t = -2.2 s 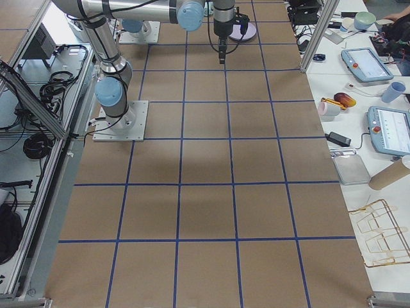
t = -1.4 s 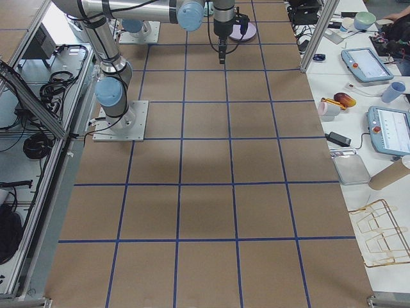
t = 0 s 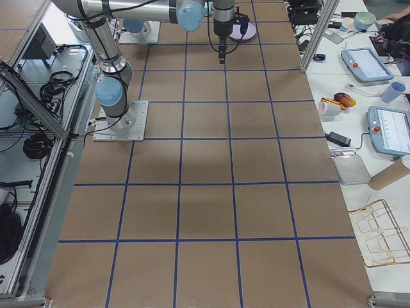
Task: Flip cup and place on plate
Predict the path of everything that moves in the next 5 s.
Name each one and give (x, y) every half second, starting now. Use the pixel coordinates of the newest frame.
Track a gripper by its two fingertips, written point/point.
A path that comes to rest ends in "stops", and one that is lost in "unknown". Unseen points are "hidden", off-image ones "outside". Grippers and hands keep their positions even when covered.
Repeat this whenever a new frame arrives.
robot's left gripper: outside outside outside outside outside outside outside outside outside (201, 2)/outside (201, 4)/outside

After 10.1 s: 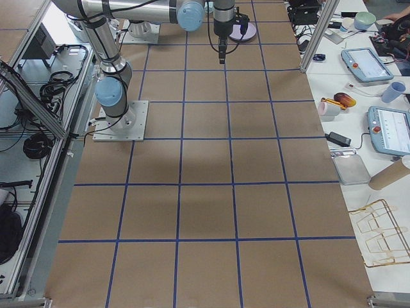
light blue cup: (208, 6) hidden hidden hidden hidden (235, 1) (238, 4) (239, 9) (240, 14) (240, 19) (239, 24)
robot's left gripper: (205, 3)/(205, 2) outside outside outside outside (228, 3)/(228, 3) (232, 6)/(232, 7) (234, 12)/(233, 13) (232, 22)/(232, 23) (233, 26)/(233, 27) (235, 28)/(234, 29)

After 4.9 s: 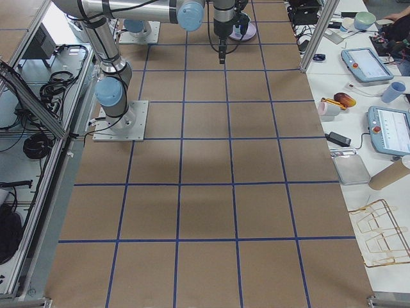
robot's left gripper: (235, 28)/(234, 29) (234, 29)/(234, 30) (234, 30)/(233, 31) (235, 27)/(231, 33) (234, 26)/(230, 34) (235, 24)/(230, 33) (236, 20)/(231, 29) (238, 12)/(233, 20) (238, 4)/(234, 11) outside/(233, 4) outside

